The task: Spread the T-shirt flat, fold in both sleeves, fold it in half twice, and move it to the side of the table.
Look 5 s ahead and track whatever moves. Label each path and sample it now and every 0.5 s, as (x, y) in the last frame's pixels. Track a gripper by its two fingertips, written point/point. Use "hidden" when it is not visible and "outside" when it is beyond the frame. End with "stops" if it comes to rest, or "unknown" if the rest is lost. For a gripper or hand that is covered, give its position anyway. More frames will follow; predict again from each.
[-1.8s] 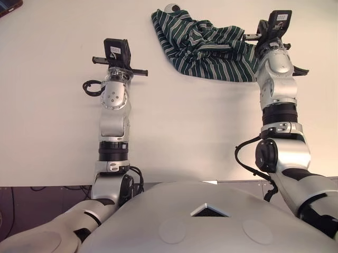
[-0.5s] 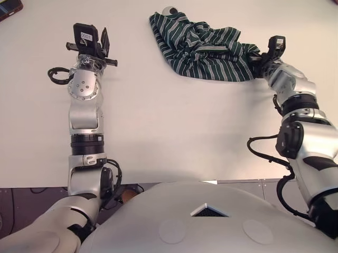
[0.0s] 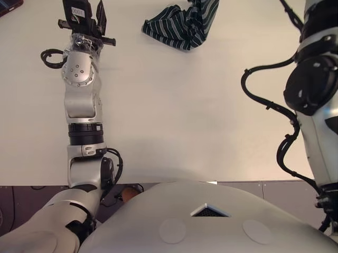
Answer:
green striped T-shirt: (185, 22) (174, 20) (177, 22) (178, 22) (175, 18) (178, 11) (185, 12) (172, 25) (177, 93) (179, 112) (178, 114)
left gripper: (82, 0)/(101, 0) (128, 0)/(150, 1) (147, 4)/(164, 23) (150, 21)/(156, 28) outside outside outside (92, 19)/(93, 24) (134, 129)/(134, 133) (141, 79)/(145, 85) (149, 69)/(153, 72)
right gripper: outside outside outside outside outside outside outside (260, 0)/(260, 4) (218, 125)/(219, 130) (211, 98)/(210, 105) (172, 66)/(168, 74)

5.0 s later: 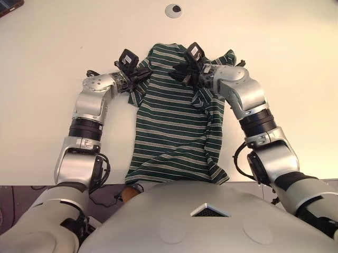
green striped T-shirt: (178, 114) (182, 112) (180, 112) (176, 111) (170, 105) (167, 102) (167, 102) (179, 97) (191, 91) stops
left gripper: (149, 69)/(153, 72) (133, 74)/(135, 77) (145, 86)/(147, 89) (146, 90)/(148, 93) (110, 72)/(112, 75) (105, 69)/(107, 72) (86, 44)/(93, 47) (112, 57)/(117, 60) (138, 70)/(141, 73) (132, 77)/(134, 80) (132, 76)/(137, 80)
right gripper: (172, 66)/(168, 74) (210, 77)/(209, 80) (181, 72)/(181, 75) (163, 70)/(162, 74) (190, 74)/(189, 77) (230, 33)/(230, 36) (183, 61)/(182, 63) (175, 71)/(174, 74) (167, 82)/(166, 84) stops

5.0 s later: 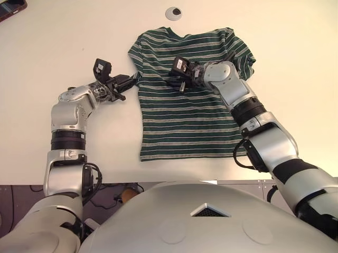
left gripper: (132, 76)/(137, 80) (135, 77)/(137, 79) (134, 74)/(136, 76) (134, 70)/(135, 72) (131, 63)/(132, 66) (126, 54)/(128, 57) (128, 48)/(130, 52) (158, 58)/(160, 61) (169, 60)/(172, 65) (151, 52)/(156, 59) (158, 86)/(160, 89)
right gripper: (167, 80)/(165, 82) (168, 77)/(166, 80) (169, 81)/(167, 84) (170, 85)/(168, 88) (171, 86)/(169, 89) (171, 84)/(170, 87) (172, 83)/(171, 86) (172, 83)/(171, 86) (193, 76)/(191, 79) (243, 57)/(242, 62) (250, 53)/(249, 57)

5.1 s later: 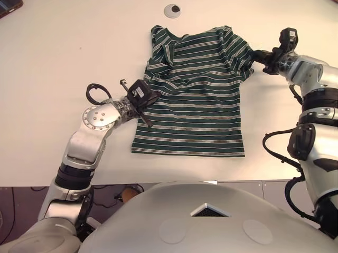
green striped T-shirt: (192, 93) (190, 95) (190, 96) (190, 96) (190, 96) (190, 96) (189, 96) (189, 92) (189, 75) (189, 59) (191, 57)
left gripper: (160, 92)/(161, 95) (160, 100)/(161, 102) (144, 91)/(145, 96) (130, 119)/(130, 128) (135, 126)/(134, 136) (140, 133)/(139, 138) (142, 135)/(141, 138) (144, 126)/(143, 129) (141, 65)/(142, 69) (137, 24)/(139, 29) (125, 12)/(130, 14)
right gripper: (251, 53)/(251, 56) (212, 54)/(212, 59) (218, 44)/(216, 56) (242, 112)/(244, 121) (238, 135)/(243, 148) (236, 130)/(242, 145) (238, 141)/(244, 155) (231, 130)/(231, 133) (227, 78)/(227, 82) (226, 25)/(226, 29) (243, 6)/(238, 10)

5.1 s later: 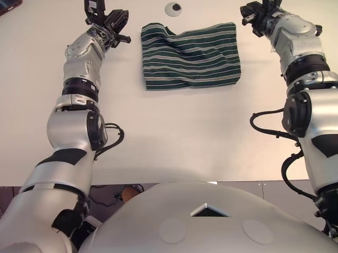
green striped T-shirt: (191, 57) (190, 59) (183, 70) (177, 81) (170, 92) (171, 90) (172, 89) (174, 81) (176, 74) (174, 72) (173, 70)
left gripper: (122, 9)/(128, 11) (159, 82)/(160, 86) (152, 86)/(153, 89) (146, 89)/(146, 92) (139, 93)/(139, 95) (143, 100)/(142, 108) (148, 108)/(146, 120) (148, 84)/(148, 94) (148, 61)/(149, 67) (148, 68)/(150, 73) (148, 74)/(150, 78)
right gripper: (247, 4)/(240, 7) (205, 66)/(204, 69) (202, 71)/(202, 74) (200, 75)/(200, 79) (198, 80)/(198, 83) (197, 91)/(200, 98) (196, 102)/(203, 113) (202, 82)/(206, 92) (210, 59)/(210, 65) (217, 48)/(215, 53) (223, 38)/(220, 41)

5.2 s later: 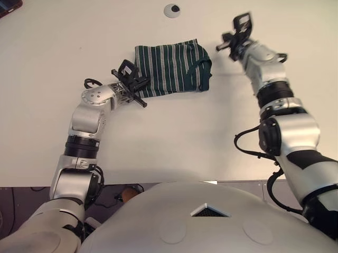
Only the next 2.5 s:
green striped T-shirt: (173, 69) (222, 62) (284, 67) (302, 74) stops
left gripper: (148, 77)/(151, 81) (110, 42)/(114, 44) (74, 34)/(79, 34) (75, 36)/(80, 35) (95, 34)/(99, 33) (114, 33)/(119, 32)
right gripper: (226, 33)/(222, 36) (232, 32)/(228, 35) (268, 20)/(269, 21) (268, 5)/(273, 4) (259, 8)/(264, 8) (250, 12)/(255, 13)

